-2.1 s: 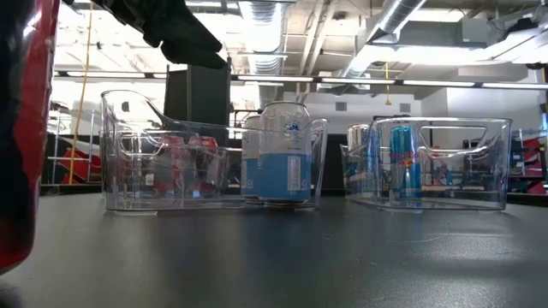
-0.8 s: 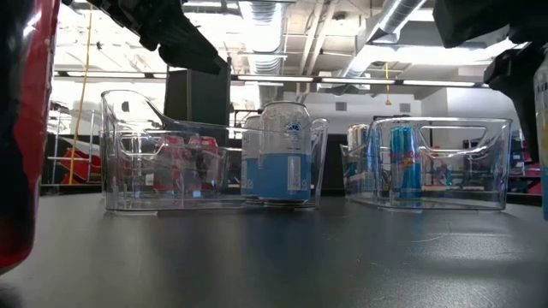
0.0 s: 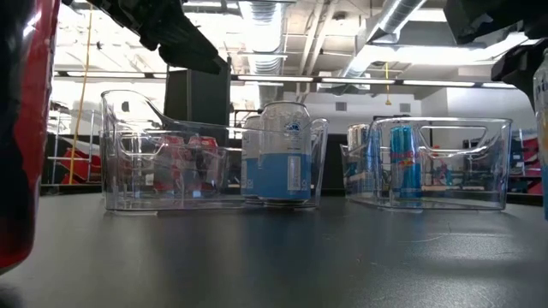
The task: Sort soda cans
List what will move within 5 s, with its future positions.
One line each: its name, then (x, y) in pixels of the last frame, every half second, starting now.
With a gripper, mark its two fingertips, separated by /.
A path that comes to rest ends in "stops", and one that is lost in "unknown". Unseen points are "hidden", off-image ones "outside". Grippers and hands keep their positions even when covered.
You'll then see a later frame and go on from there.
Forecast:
blue and white Spindrift can: (545, 137) (450, 33) (371, 49) (291, 66) (225, 84) (218, 112) (211, 134) (213, 156) (208, 154) stops
robot's left gripper: (219, 70)/(214, 57) (221, 61)/(215, 48) (192, 55)/(187, 41) (173, 50)/(165, 33) (170, 62)/(161, 47) stops
robot's right gripper: outside (443, 14)/(419, 51) outside/(274, 11) (230, 37)/(235, 57) (217, 82)/(224, 97) (204, 129)/(211, 136) (199, 132)/(207, 138) (203, 160)/(211, 162) (199, 157)/(205, 156) (202, 126)/(207, 125) (207, 80)/(210, 80)

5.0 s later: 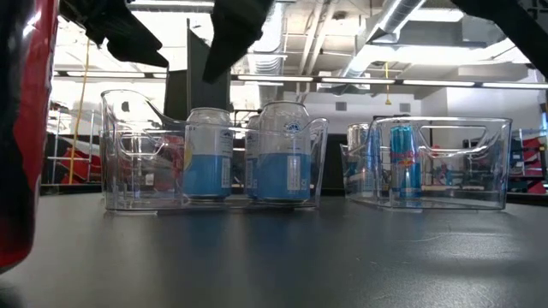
robot's left gripper: (168, 65)/(161, 50) (162, 51)/(141, 19) (74, 35)/outside outside outside outside outside outside outside outside outside
robot's right gripper: (207, 80)/(210, 80) outside outside outside outside outside outside outside outside outside outside

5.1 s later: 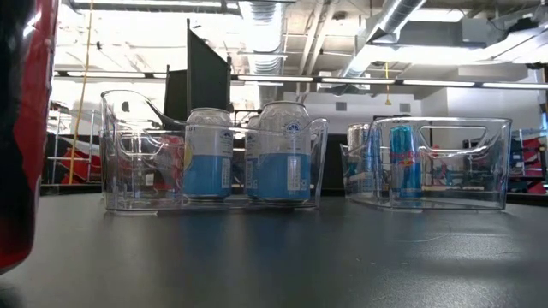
blue and white Spindrift can: hidden (112, 33) (202, 64) (220, 106) (231, 132) (230, 146) stops
robot's left gripper: outside (150, 35)/(125, 12) (214, 71)/(201, 56) (233, 119)/(219, 115) (237, 142)/(222, 139) (237, 150)/(218, 147) (237, 139)/(213, 133) (241, 101)/(218, 92) (173, 24)/outside outside outside

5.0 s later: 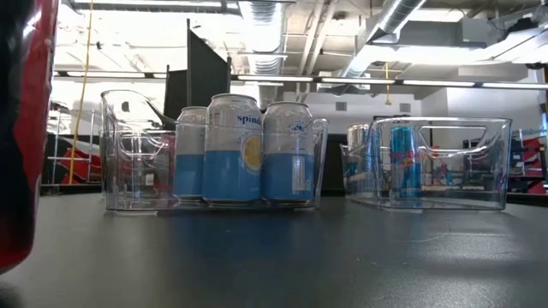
red and black soda can: (19, 124) (19, 124) (19, 124) (20, 124) (31, 124) (38, 121) (48, 86) (100, 14) (164, 10) (191, 46) (199, 94)
robot's left gripper: outside outside (61, 20)/outside (85, 49)/outside (77, 51)/outside (84, 55)/outside (92, 21)/outside outside outside (195, 29)/(201, 19) (201, 107)/(210, 101)

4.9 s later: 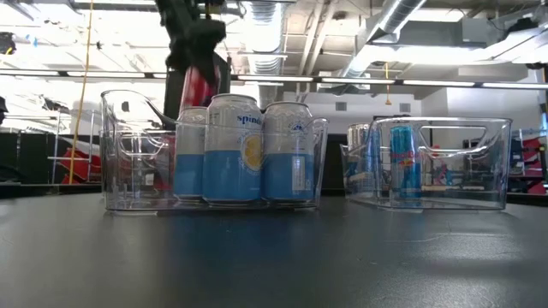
robot's left gripper: (202, 93)/(212, 86) (196, 144)/(205, 141) (199, 153)/(208, 152) (198, 155)/(210, 154) (199, 145)/(211, 143) (197, 95)/(206, 86) (184, 32)/outside outside outside outside outside

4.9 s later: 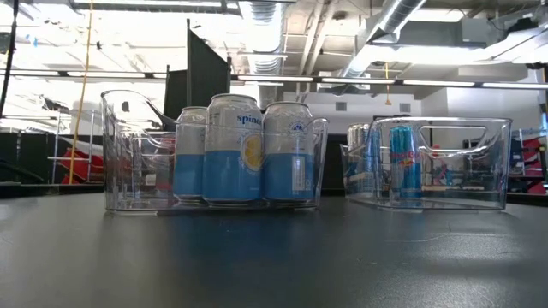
red and black soda can: hidden hidden hidden hidden hidden hidden hidden hidden (2, 77) (77, 46) (116, 66)
robot's left gripper: outside outside outside outside outside outside outside outside outside (80, 48)/(75, 36) (136, 85)/(148, 81)

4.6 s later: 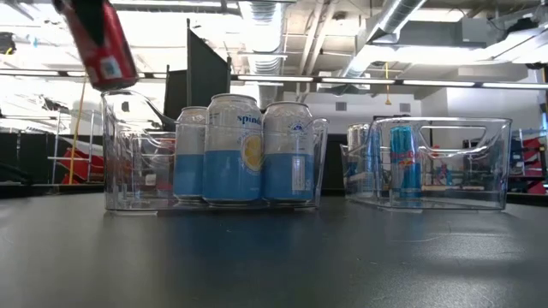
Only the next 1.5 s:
red and black soda can: (99, 40) (123, 76) (146, 112) (168, 145)
robot's left gripper: (96, 55)/(100, 47) (138, 97)/(150, 95) (153, 139)/(163, 141) (159, 149)/(169, 151)

